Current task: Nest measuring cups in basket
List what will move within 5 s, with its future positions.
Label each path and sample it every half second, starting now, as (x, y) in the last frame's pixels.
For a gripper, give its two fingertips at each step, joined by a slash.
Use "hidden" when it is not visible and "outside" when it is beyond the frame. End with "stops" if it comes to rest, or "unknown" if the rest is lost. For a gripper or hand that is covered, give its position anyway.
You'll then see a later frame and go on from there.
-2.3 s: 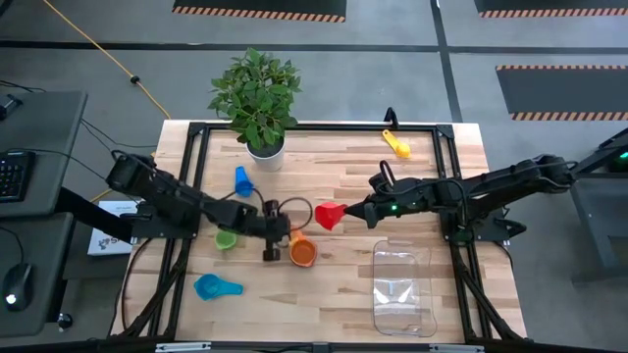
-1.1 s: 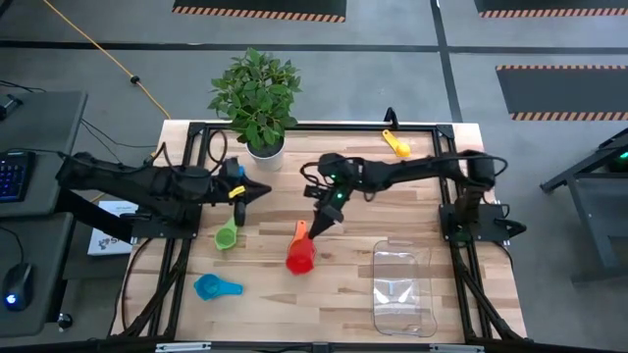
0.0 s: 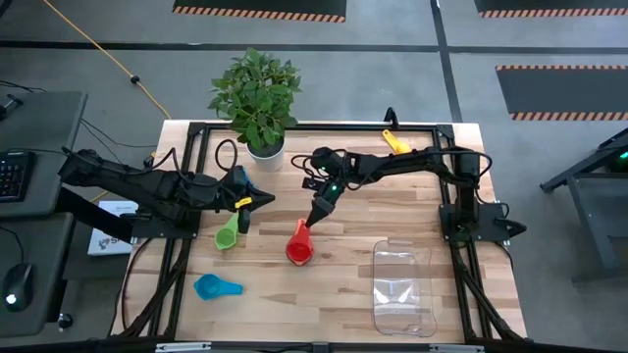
robot's right gripper: (306, 226)/(306, 225) (307, 203)/(308, 201) (323, 242)/(325, 233) (310, 242)/(315, 234) (300, 243)/(304, 236) (300, 240)/(300, 240) (300, 232)/(300, 231) (301, 246)/(301, 246) (297, 239)/(297, 239) (299, 241)/(299, 240) (303, 230)/(307, 228)

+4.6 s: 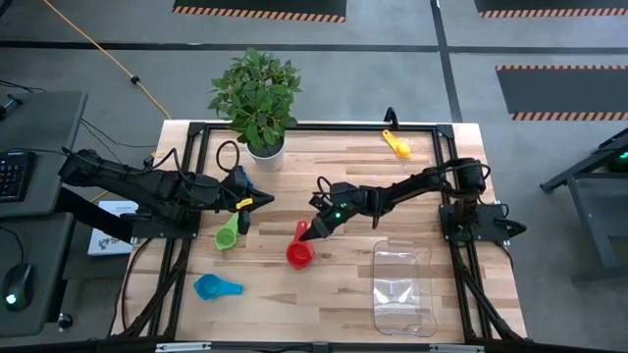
teal measuring cup: (215, 287) (215, 287) (215, 287) (215, 287) (215, 287) (215, 287) (215, 286) (216, 284) (220, 279) (235, 265) (247, 256)
robot's left gripper: (274, 199)/(274, 199) (274, 199)/(274, 199) (274, 200)/(274, 200) (274, 203)/(274, 203) (268, 206)/(268, 206) (229, 254)/(226, 266) (221, 269)/(215, 284) (214, 271)/(209, 283) (213, 276)/(213, 277) (233, 258)/(233, 258) (244, 253)/(244, 253)
robot's right gripper: (299, 239)/(300, 238) (308, 228)/(312, 226) (333, 221)/(338, 215) (369, 218)/(376, 210) (353, 204)/(358, 201) stops

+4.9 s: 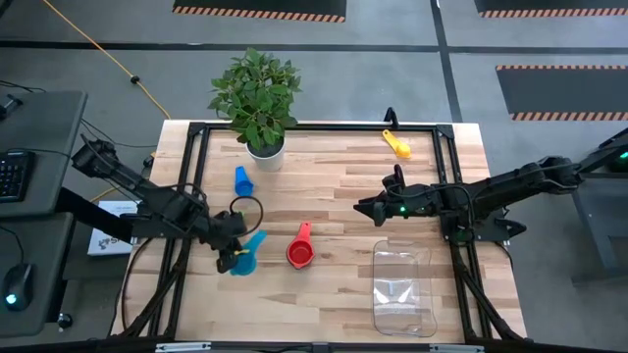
teal measuring cup: (246, 256) (248, 258) (250, 258) (252, 258) (260, 251) (278, 240) (293, 233) (301, 236) (309, 238) (314, 241) (302, 245)
robot's left gripper: (243, 253)/(243, 253) (246, 255)/(246, 255) (247, 254)/(247, 254) (250, 255)/(250, 255) (255, 248)/(255, 248) (277, 231)/(277, 232) (288, 228)/(288, 228) (290, 224)/(291, 225) (277, 221)/(280, 228) (261, 192)/(264, 201) (260, 188)/(263, 198)
robot's right gripper: (354, 207)/(358, 203) (354, 207)/(358, 203) (354, 207)/(358, 203) (354, 207)/(358, 203) (353, 204)/(357, 204) (321, 208)/(324, 209) (296, 215)/(302, 217) (296, 213)/(298, 214) (308, 213)/(308, 213) (315, 226)/(315, 226) (294, 237)/(294, 237)

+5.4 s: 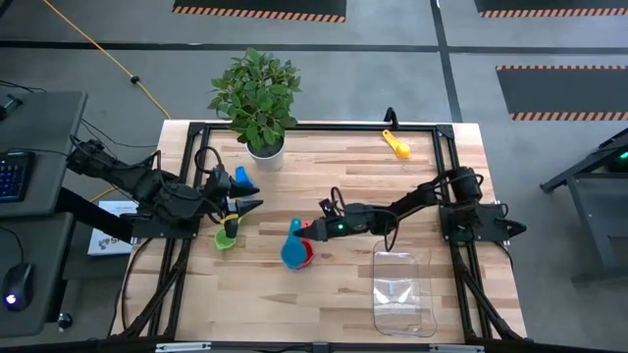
robot's left gripper: (260, 191)/(263, 201) (260, 191)/(263, 201) (260, 191)/(263, 201) (260, 191)/(263, 201) (260, 191)/(263, 201) (260, 191)/(263, 201) (237, 203)/(243, 210) (226, 220)/(233, 224) (228, 218)/(236, 221) (228, 221)/(235, 224) (237, 223)/(240, 225)
robot's right gripper: (293, 234)/(293, 234) (295, 234)/(295, 234) (295, 230)/(297, 230) (315, 220)/(322, 217) (338, 205)/(345, 201) (358, 168)/(366, 164) (357, 171)/(366, 167) stops

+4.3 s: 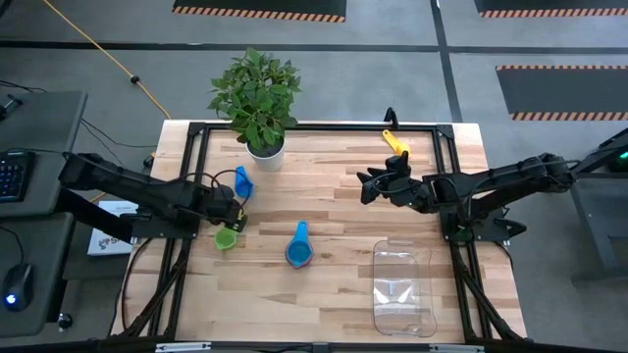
green measuring cup: (228, 233) (229, 234) (230, 235) (232, 236) hidden hidden (251, 262) stops
robot's left gripper: (228, 218)/(236, 222) (235, 222)/(242, 226) (238, 224)/(239, 224) (226, 231)/(226, 231) (225, 249)/(225, 249) (242, 254)/(242, 254) (262, 262)/(262, 262) (230, 249)/(232, 253) (232, 248)/(232, 265) (235, 248)/(234, 266) (238, 250)/(236, 262)
robot's right gripper: (358, 173)/(367, 170) (358, 174)/(367, 170) (358, 174)/(367, 170) (346, 187)/(354, 183) stops

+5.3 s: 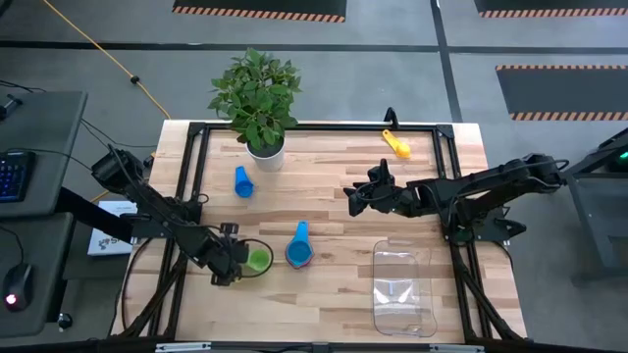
robot's left gripper: (238, 253)/(237, 261) (240, 251)/(238, 258) (241, 253)/(241, 254) (242, 252)/(242, 252) (243, 250)/(242, 254) (244, 247)/(241, 257) (244, 243)/(240, 262) (249, 244)/(238, 260) (244, 247)/(233, 262) stops

